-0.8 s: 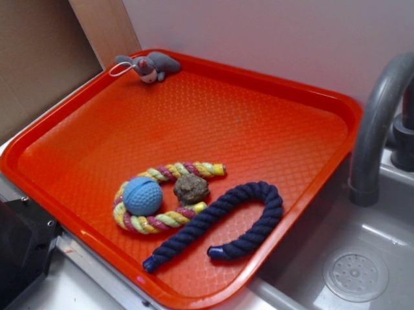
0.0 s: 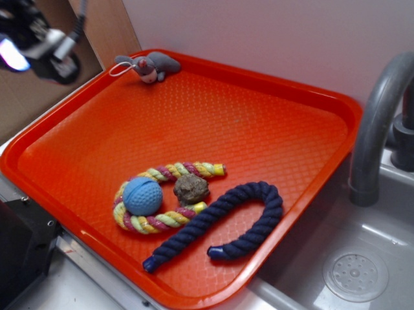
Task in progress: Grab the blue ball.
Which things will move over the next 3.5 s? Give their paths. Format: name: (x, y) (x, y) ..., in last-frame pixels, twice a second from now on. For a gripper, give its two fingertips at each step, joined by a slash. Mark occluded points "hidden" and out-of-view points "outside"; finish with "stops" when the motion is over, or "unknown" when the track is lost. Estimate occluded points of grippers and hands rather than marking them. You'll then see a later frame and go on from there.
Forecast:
blue dimpled ball: (142, 196) (145, 198) (147, 199) (150, 201) (146, 201) (142, 202) (128, 194) (76, 123)
multicolored rope: (160, 197) (160, 198) (160, 199) (160, 200) (160, 201) (159, 202) (158, 206) (157, 207)
robot's right gripper: (35, 64)/(71, 73) (107, 144)/(133, 165) (124, 175)/(147, 200) (117, 158)/(129, 190) (146, 170)/(150, 209) (149, 184)/(149, 224) (147, 191)/(147, 220) (83, 114)/(90, 132)

